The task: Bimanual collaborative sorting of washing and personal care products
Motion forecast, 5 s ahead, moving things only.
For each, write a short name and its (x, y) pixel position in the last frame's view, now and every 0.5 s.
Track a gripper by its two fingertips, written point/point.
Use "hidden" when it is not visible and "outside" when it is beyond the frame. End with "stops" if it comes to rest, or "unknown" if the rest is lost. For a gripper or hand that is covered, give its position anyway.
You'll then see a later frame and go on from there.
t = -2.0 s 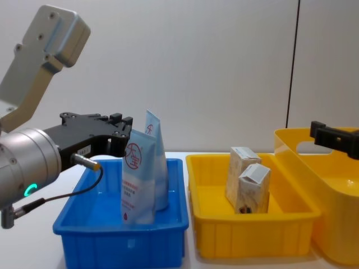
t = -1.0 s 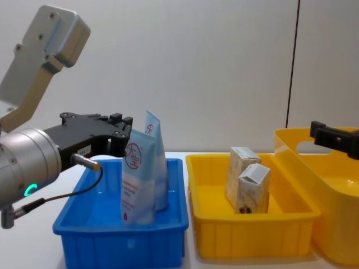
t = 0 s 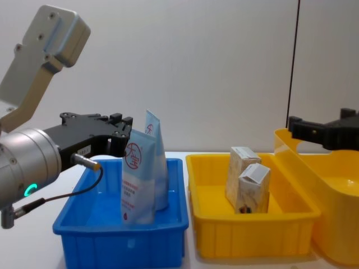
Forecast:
white soap box: (252, 194) (252, 194) (252, 194) (252, 194) (252, 194) (252, 194) (252, 194) (253, 193) (257, 192) (260, 192) (262, 191)
right gripper: (291, 124)/(343, 115) (259, 134)/(311, 122) (246, 156)/(293, 144) (236, 176)/(277, 163) (231, 184)/(270, 172) (224, 189)/(263, 176) (223, 192)/(262, 179) (225, 193)/(263, 180) (233, 189)/(268, 178) (240, 187)/(268, 178) (245, 186)/(266, 179)

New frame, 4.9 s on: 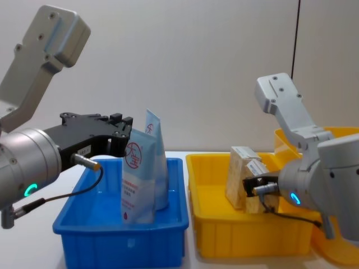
white soap box: (262, 191) (262, 191) (262, 191) (262, 191) (262, 191) (262, 191) (262, 191) (266, 179) (274, 131) (306, 62) (351, 52)
right gripper: (245, 186)/(266, 179) (245, 186)/(266, 179) (245, 186)/(266, 179) (245, 186)/(266, 179) (245, 186)/(266, 179) (245, 186)/(266, 179) (245, 186)/(266, 179) (250, 169)/(272, 162) (265, 114)/(287, 110) (301, 43)/(324, 40) (346, 31)/(358, 29)

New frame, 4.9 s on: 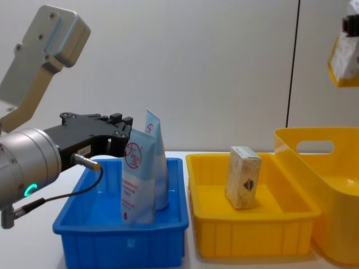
white soap box: (350, 46) (355, 92) (358, 119) (358, 127) (358, 143) (358, 167) (358, 191) stops
left gripper: (119, 120)/(129, 123) (119, 120)/(129, 123) (119, 120)/(129, 123) (119, 120)/(129, 123) (117, 119)/(132, 124) (114, 117)/(136, 126) (110, 115)/(141, 128) (100, 113)/(150, 132) (109, 122)/(158, 141) (116, 135)/(164, 155) (116, 152)/(163, 174)
right gripper: (344, 25)/(358, 24) (354, 68)/(358, 66) (358, 94)/(358, 90) (358, 102)/(358, 98) (356, 104)/(358, 99) (351, 104)/(358, 99) (346, 105)/(358, 98) stops

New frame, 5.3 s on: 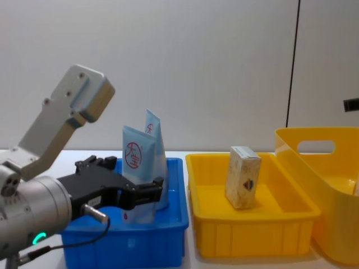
left gripper: (113, 163)/(160, 184) (104, 168)/(151, 188) (102, 166)/(148, 184) (117, 161)/(161, 176) (121, 162)/(164, 177) (123, 162)/(165, 177) (124, 161)/(165, 176) (127, 162)/(165, 175) (132, 163)/(163, 174) (134, 164)/(162, 173) (136, 165)/(160, 172)

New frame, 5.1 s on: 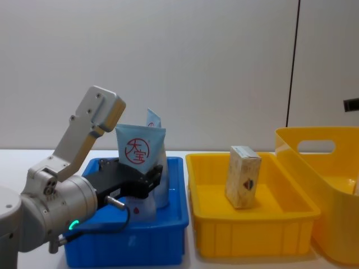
blue and white lotion tube: (141, 174) (141, 163) (142, 151) (142, 140) (153, 80) (166, 57) (179, 47) (191, 41) (212, 31) (225, 33) (231, 38)
left gripper: (137, 165)/(160, 171) (137, 153)/(160, 160) (138, 140)/(161, 148) (138, 128)/(161, 136) (151, 70)/(174, 78) (166, 48)/(189, 55) (178, 39)/(201, 46) (191, 34)/(214, 41) (213, 21)/(236, 28) (227, 23)/(250, 30) (233, 28)/(256, 35)
right gripper: (346, 105)/(358, 98) (346, 105)/(358, 98) (346, 105)/(358, 98) (346, 105)/(358, 98) (343, 100)/(358, 93) (325, 79)/(358, 72) (307, 72)/(352, 63) (291, 87)/(334, 74) (276, 107)/(313, 91) (265, 111)/(298, 95) (261, 107)/(293, 88)

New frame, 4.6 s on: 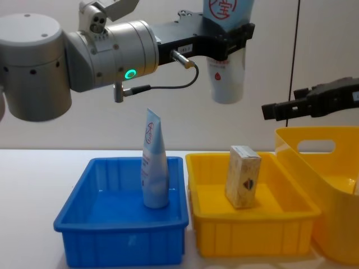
blue and white lotion tube: (227, 34) (232, 39) (235, 38) (239, 38) (245, 37) (248, 38) (249, 39) (248, 39) (248, 39) (248, 38) (257, 35)
left gripper: (229, 24)/(252, 30) (234, 29)/(257, 36) (238, 29)/(261, 35) (242, 28)/(265, 35) (248, 28)/(271, 34) (252, 28)/(275, 35) (253, 29)/(276, 36) (253, 30)/(276, 36) (253, 30)/(276, 36) (248, 27)/(281, 39) (242, 22)/(286, 42)
right gripper: (264, 112)/(296, 95) (261, 106)/(293, 86) (251, 110)/(283, 87) (240, 113)/(274, 88) (230, 112)/(265, 87) (222, 107)/(258, 84) (219, 102)/(250, 83) (218, 99)/(245, 83) (218, 98)/(244, 83) (217, 98)/(244, 83) (227, 94)/(254, 80)

